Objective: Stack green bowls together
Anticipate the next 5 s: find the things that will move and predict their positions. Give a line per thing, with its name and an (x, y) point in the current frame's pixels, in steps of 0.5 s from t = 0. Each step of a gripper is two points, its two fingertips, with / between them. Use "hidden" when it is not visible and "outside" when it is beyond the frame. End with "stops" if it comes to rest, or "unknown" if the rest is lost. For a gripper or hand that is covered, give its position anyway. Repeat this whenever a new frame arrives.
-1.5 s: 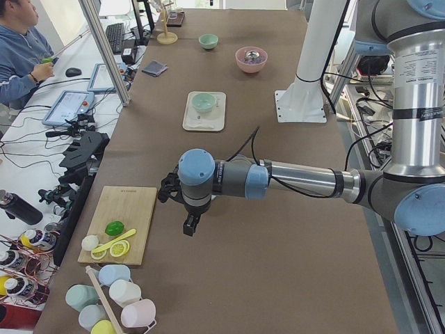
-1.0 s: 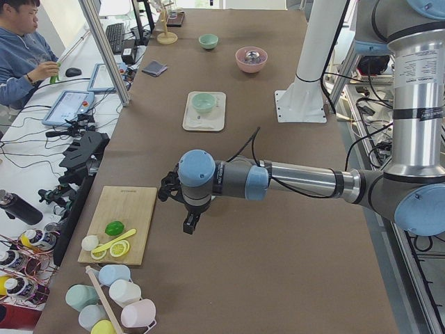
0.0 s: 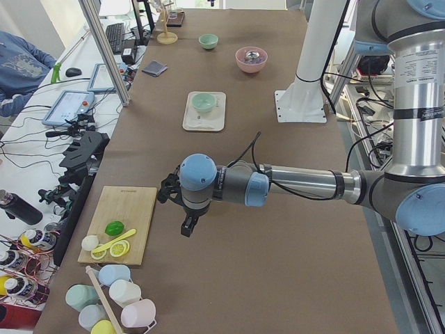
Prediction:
green bowl: (209, 42) (209, 42) (209, 42) (209, 42) (207, 42) (202, 42) (197, 43) (194, 46) (195, 58) (198, 71) hidden
green bowl: hidden hidden (205, 192) (205, 192) (205, 192) (205, 192) (205, 192) (205, 192) (205, 192) (204, 192) (199, 173)
left gripper: (185, 237)/(187, 233) (186, 235)/(187, 232) (186, 234)/(188, 230) (188, 230)/(189, 227) (189, 227)/(190, 223) (191, 222)/(192, 219) (193, 218)/(194, 215) (194, 215)/(196, 211) (196, 214)/(197, 210) (196, 209)/(197, 205) (195, 187)/(195, 183)
right gripper: outside outside (213, 12)/(213, 11) (209, 24)/(209, 22) (205, 32)/(205, 30) (201, 35)/(201, 33) (196, 37)/(196, 35) (193, 42)/(193, 40) (196, 54)/(196, 51) (200, 66)/(200, 64) (202, 71)/(202, 69)

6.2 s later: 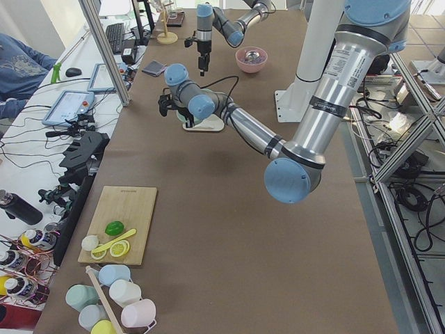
green bowl: (190, 115) (196, 102) (202, 89) (203, 92) (203, 94) stops
left gripper: (190, 127)/(191, 125) (196, 113)/(197, 110) (202, 100)/(202, 97) (194, 121)/(195, 118) (186, 142)/(187, 139) (178, 163)/(180, 160) (180, 207)/(183, 204) (182, 239)/(186, 237) (181, 239)/(184, 236) stops
right gripper: (202, 76)/(204, 72) (203, 51)/(204, 48) (204, 28)/(204, 26) (203, 23)/(203, 21) (203, 19)/(203, 17) (202, 14)/(202, 13) (202, 12)/(202, 11) stops

